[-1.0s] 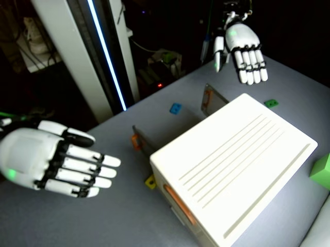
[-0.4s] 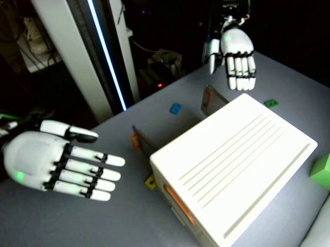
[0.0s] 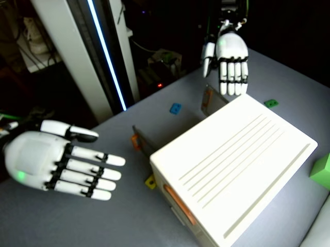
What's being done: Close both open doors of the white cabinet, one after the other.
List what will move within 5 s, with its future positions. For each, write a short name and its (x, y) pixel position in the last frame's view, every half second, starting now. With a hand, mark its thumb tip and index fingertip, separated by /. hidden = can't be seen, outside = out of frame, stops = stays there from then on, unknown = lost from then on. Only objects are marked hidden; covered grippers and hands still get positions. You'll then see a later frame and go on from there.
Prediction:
translucent cabinet door with orange handle: (215, 104) (215, 105) (212, 107) (210, 110) (208, 113) (207, 115) hidden hidden hidden hidden hidden
translucent cabinet door with orange handle: (144, 146) (144, 146) (144, 146) (144, 146) (144, 146) (144, 146) (144, 146) (144, 146) (144, 146) (152, 142) (160, 139)
left robot hand: (98, 136)/(125, 162) (99, 136)/(125, 162) (99, 136)/(126, 162) (100, 136)/(126, 162) (100, 137)/(126, 163) (100, 137)/(126, 163) (100, 136)/(126, 162) (102, 131)/(129, 156) (111, 126)/(141, 147) (118, 123)/(150, 140) (125, 120)/(158, 135)
right robot hand: (205, 77)/(223, 94) (200, 80)/(217, 98) (197, 82)/(213, 101) (193, 84)/(208, 104) (189, 87)/(202, 108) (186, 90)/(198, 110) (185, 91)/(196, 112) (186, 86)/(197, 106) (199, 78)/(216, 95) (211, 72)/(234, 86) (215, 70)/(241, 82)

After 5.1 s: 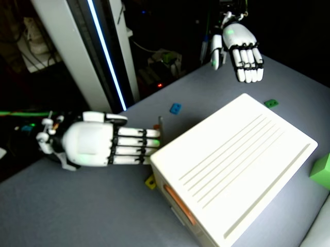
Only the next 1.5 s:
translucent cabinet door with orange handle: (161, 138) (177, 138) hidden hidden
left robot hand: (127, 120)/(159, 134) (135, 114)/(169, 125) (140, 111)/(174, 123) (126, 113)/(160, 129)

